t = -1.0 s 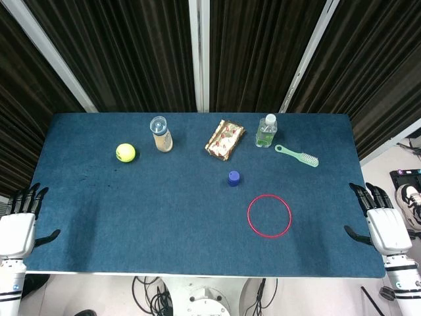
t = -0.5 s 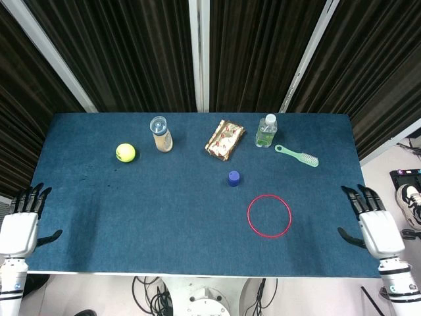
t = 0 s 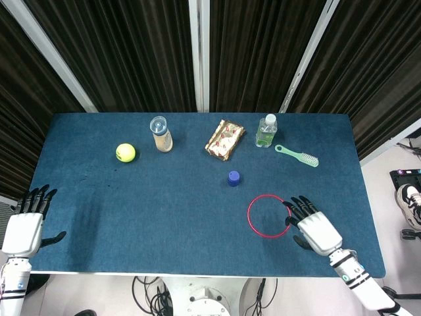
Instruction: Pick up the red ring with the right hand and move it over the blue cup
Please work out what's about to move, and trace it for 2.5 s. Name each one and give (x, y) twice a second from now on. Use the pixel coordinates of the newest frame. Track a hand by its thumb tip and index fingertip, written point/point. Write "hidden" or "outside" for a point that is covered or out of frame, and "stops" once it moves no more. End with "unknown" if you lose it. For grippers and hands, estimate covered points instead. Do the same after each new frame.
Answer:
red ring: (269, 216) (269, 216) (270, 216) (272, 215) (272, 203) (245, 178)
right robot hand: (287, 223)/(284, 202) (278, 223)/(272, 206) (277, 222)/(270, 206) (278, 221)/(272, 207) (280, 209)/(274, 196) (254, 182)/(248, 171)

